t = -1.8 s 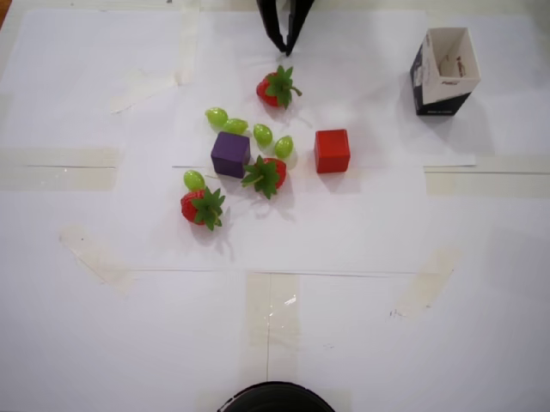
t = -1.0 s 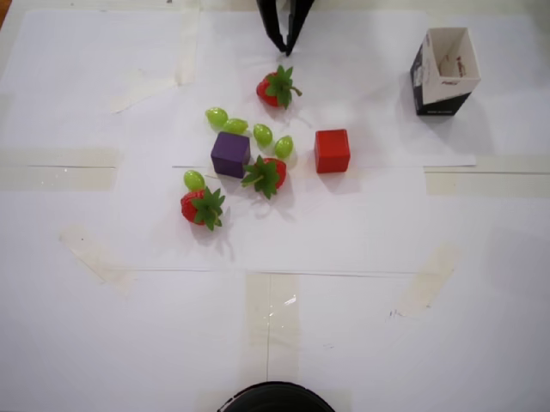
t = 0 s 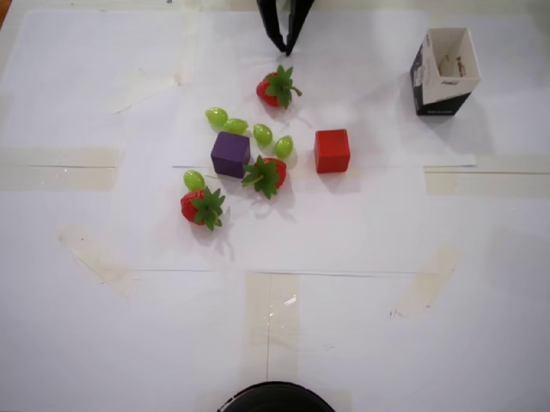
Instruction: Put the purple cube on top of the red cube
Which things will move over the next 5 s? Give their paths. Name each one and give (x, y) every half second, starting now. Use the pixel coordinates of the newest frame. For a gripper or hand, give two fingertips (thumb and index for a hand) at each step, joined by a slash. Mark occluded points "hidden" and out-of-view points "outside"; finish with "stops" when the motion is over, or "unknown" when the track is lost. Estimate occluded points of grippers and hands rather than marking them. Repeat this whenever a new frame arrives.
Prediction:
black robot gripper: (283, 51)/(288, 55) (283, 51)/(288, 55) (282, 51)/(287, 55) outside outside outside (220, 114)/(250, 117) (206, 129)/(251, 130) (206, 146)/(255, 145) (203, 158)/(253, 159) (205, 161)/(253, 163)

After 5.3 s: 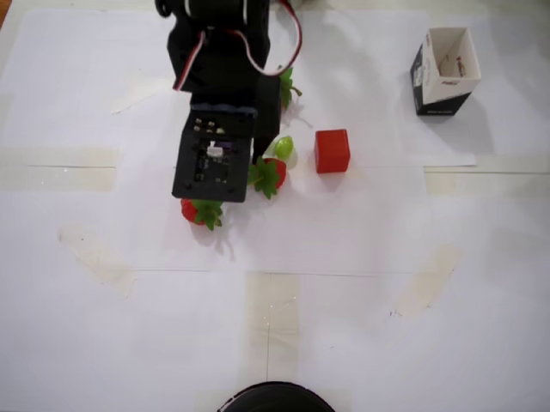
purple cube: (230, 154) (226, 154) (220, 134) (280, 112) (311, 114) (330, 123) (341, 129) (339, 133) (337, 137) stops
black robot gripper: (207, 161)/(253, 163) (205, 158)/(246, 164) (199, 139)/(241, 143) (255, 122)/(299, 118) (285, 126)/(329, 119) (306, 135)/(349, 126) (311, 142)/(361, 131) (293, 145)/(360, 133) (274, 149)/(359, 135) (285, 148)/(369, 140) (294, 140)/(380, 132)

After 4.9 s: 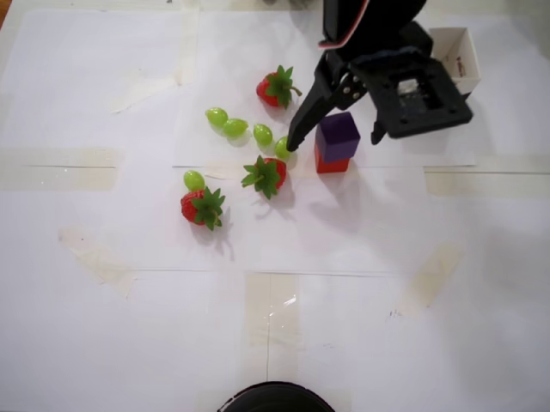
purple cube: (337, 137) (337, 137) (337, 137) (337, 137) (337, 137) (355, 100) hidden (367, 15) (189, 83) (163, 108) (175, 123)
red cube: (332, 151) (332, 151) (332, 151) (332, 151) (332, 151) (339, 128) (330, 119) (325, 118) stops
black robot gripper: (290, 150)/(375, 142) (309, 100)/(403, 90) outside outside (276, 33)/(282, 39) (281, 47)/(287, 53) (283, 60)/(289, 65) (281, 69)/(286, 74) (283, 68)/(288, 74) (278, 58)/(283, 64) (272, 46)/(277, 52)
human hand: outside outside outside outside (376, 120)/(342, 182) (377, 100)/(347, 152) (362, 100)/(329, 139) (374, 53)/(327, 34) (207, 88)/(167, 103) outside outside

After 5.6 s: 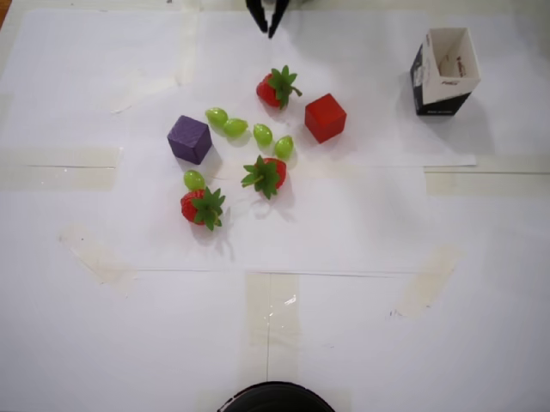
purple cube: (189, 140) (189, 140) (189, 140) (189, 140) (189, 140) (189, 140) (189, 140) (189, 140) (189, 140) (179, 123) (262, 92)
black robot gripper: (265, 32)/(270, 37) outside (215, 44)/(222, 50) (185, 98)/(206, 103) (150, 116)/(202, 125) (144, 121)/(209, 140) (147, 136)/(209, 159) (161, 141)/(210, 158) (167, 144)/(209, 158) (159, 133)/(199, 139) (239, 110)/(283, 99)

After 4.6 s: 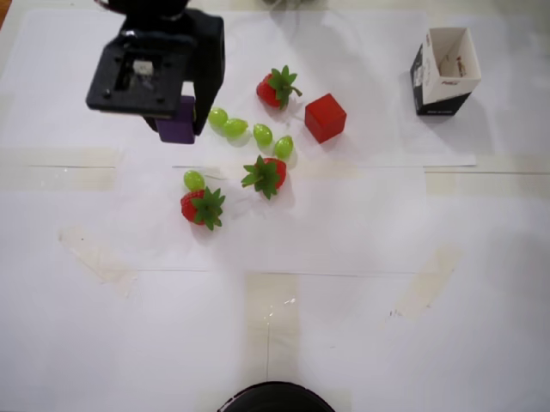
purple cube: (176, 119) (284, 85) (328, 76) (329, 83) (331, 90) (332, 97) stops
black robot gripper: (156, 130)/(197, 135) (260, 105)/(304, 91) (304, 98)/(348, 76) (307, 104)/(350, 82) (310, 110)/(351, 87) (312, 116)/(353, 94) (307, 119)/(350, 98) (296, 120)/(352, 103) (283, 123)/(357, 112) (287, 102)/(370, 93) (278, 39)/(348, 34)

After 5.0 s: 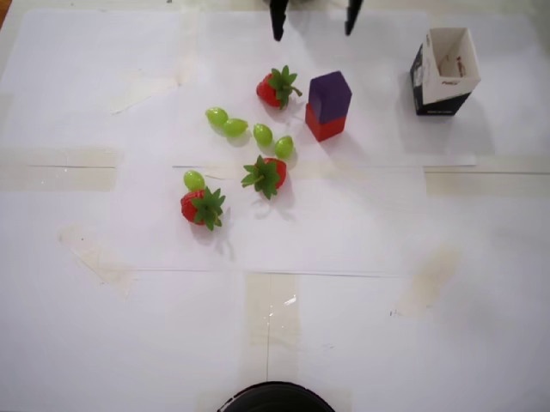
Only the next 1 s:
black robot gripper: (278, 39)/(348, 34) (275, 35)/(281, 40) (273, 65)/(278, 70)

